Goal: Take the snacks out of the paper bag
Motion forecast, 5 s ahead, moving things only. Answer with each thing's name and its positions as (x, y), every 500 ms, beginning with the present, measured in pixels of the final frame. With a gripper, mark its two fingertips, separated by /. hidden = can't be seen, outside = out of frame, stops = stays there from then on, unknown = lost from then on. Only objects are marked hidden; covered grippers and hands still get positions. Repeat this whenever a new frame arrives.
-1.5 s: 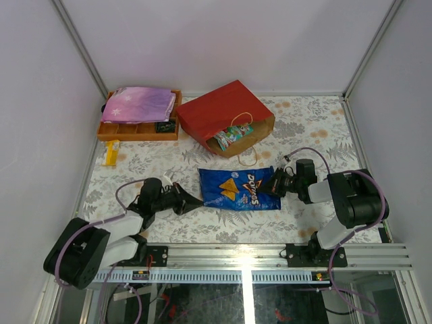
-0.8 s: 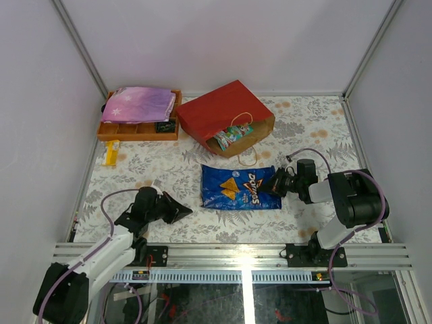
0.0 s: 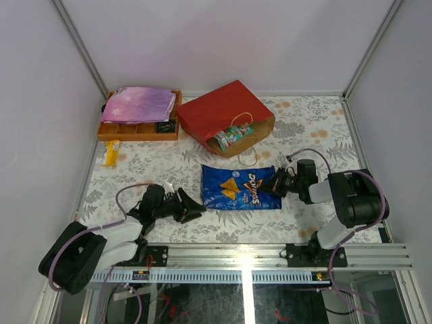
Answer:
robot's left gripper: (203, 213)/(206, 209) (206, 209)/(208, 206) (208, 205)/(211, 202) (210, 203)/(210, 203) (202, 204)/(202, 204) (187, 213)/(199, 204) (193, 208)/(198, 204) (195, 212)/(200, 207) (196, 204)/(198, 203) (194, 204)/(195, 203) (189, 210)/(192, 208)

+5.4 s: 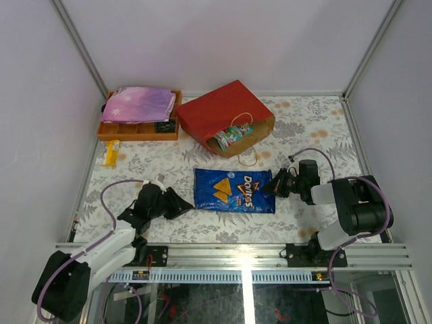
robot's left gripper: (190, 208)/(193, 206) (194, 209)/(195, 207) (190, 208)/(192, 206) (194, 209)/(196, 208) (197, 208)/(198, 207) (198, 208)/(198, 208) (190, 214)/(190, 214) (185, 208)/(191, 203) (191, 203)/(194, 201) (188, 196)/(194, 193) (186, 194)/(191, 191)
robot's right gripper: (261, 189)/(261, 189) (261, 189)/(261, 189) (261, 189)/(261, 189) (261, 189)/(261, 189) (261, 189)/(261, 189) (261, 189)/(261, 189) (260, 188)/(260, 188) (263, 187)/(263, 187) (259, 185)/(259, 185) (237, 189)/(243, 188) (208, 191)/(221, 186)

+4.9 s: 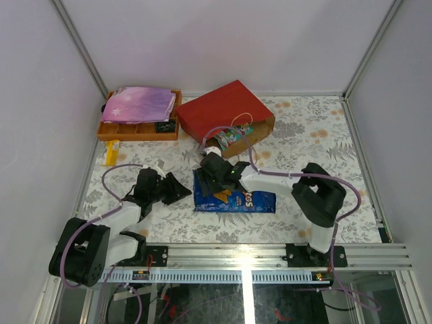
robot's left gripper: (186, 194)/(191, 191) (189, 194)/(195, 191) (201, 199)/(209, 195) (191, 201)/(196, 198) (193, 198)/(195, 197) (197, 195)/(197, 195) (194, 195)/(194, 195) (191, 195)/(192, 195) (183, 208)/(196, 202) (197, 213)/(200, 212) (198, 208)/(200, 207)
robot's right gripper: (203, 191)/(218, 186) (222, 187)/(231, 185) (211, 187)/(218, 185) (210, 188)/(218, 185) (209, 188)/(217, 186) (212, 198)/(212, 197) (198, 202)/(198, 202) (197, 206)/(197, 206) (202, 203)/(202, 203) stops

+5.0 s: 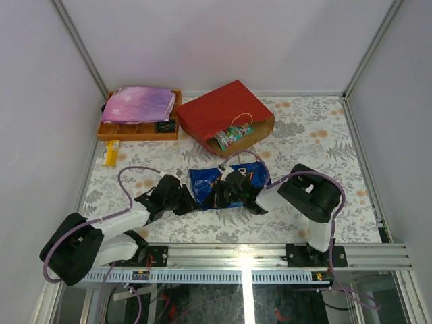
blue Doritos bag: (229, 186) (230, 186) (230, 186) (231, 186) (233, 185) (233, 185) (231, 188) (232, 189) (234, 190) (230, 185) (202, 191)
robot's left gripper: (198, 208)/(200, 208) (198, 208)/(198, 208) (195, 210)/(199, 209) (199, 208)/(204, 207) (205, 208)/(206, 208) (205, 210)/(205, 210) (198, 220)/(198, 220) (193, 223)/(193, 223) (203, 193)/(212, 189) (199, 186)/(204, 184) (161, 166)/(166, 162)
robot's right gripper: (203, 203)/(203, 203) (204, 203)/(204, 203) (205, 203)/(205, 203) (205, 203)/(205, 203) (207, 202)/(207, 202) (209, 203)/(209, 203) (212, 203)/(212, 203) (216, 199)/(216, 199) (240, 165)/(245, 165) (259, 178)/(261, 179) (217, 186)/(225, 188)

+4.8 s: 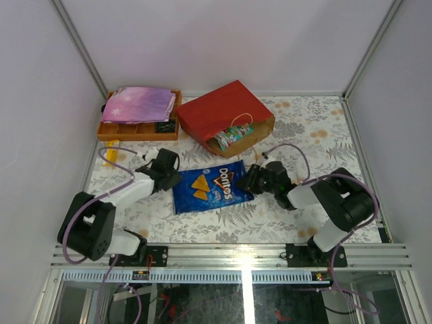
blue Doritos bag: (211, 188) (184, 197) (184, 197) (184, 197) (181, 195) (182, 194) (182, 194) (182, 191) (168, 180) (162, 170) (162, 162)
robot's left gripper: (173, 182)/(178, 179) (156, 154)/(163, 149) (162, 198)/(169, 193) (163, 197)/(169, 192) (159, 190)/(164, 187) (149, 171)/(152, 169) (158, 158)/(173, 149) (188, 198)/(209, 191) (172, 187)/(192, 180) (159, 174)/(179, 167) (166, 166)/(186, 160)
robot's right gripper: (234, 184)/(240, 185) (205, 191)/(218, 194) (228, 176)/(238, 178) (212, 178)/(219, 180) (207, 177)/(211, 180) (228, 158)/(229, 162) (236, 168)/(243, 169) (241, 182)/(250, 184) (243, 186)/(253, 187) stops

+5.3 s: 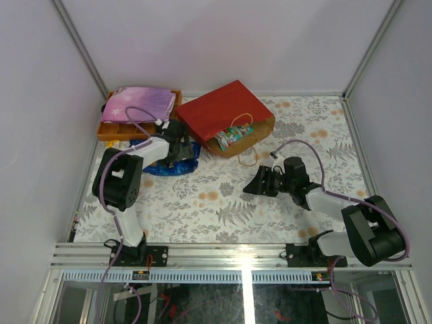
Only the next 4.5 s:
yellow-green snack packet: hidden hidden hidden hidden hidden hidden hidden (247, 139) (277, 165) (291, 164)
robot's left gripper: (165, 163)/(186, 157) (186, 140)/(186, 140) (181, 161)/(181, 161) (181, 140)/(202, 135) (198, 110)/(222, 110) (200, 115)/(224, 118) (198, 123)/(222, 127) (194, 125)/(218, 128) (185, 133)/(210, 134) (181, 144)/(205, 144)
robot's right gripper: (243, 190)/(253, 191) (243, 191)/(253, 192) (244, 190)/(254, 190) (247, 160)/(258, 166) (252, 131)/(256, 143) (252, 115)/(254, 125) (242, 116)/(242, 118) (254, 140)/(254, 141) (286, 155)/(287, 155) (305, 144)/(325, 154)

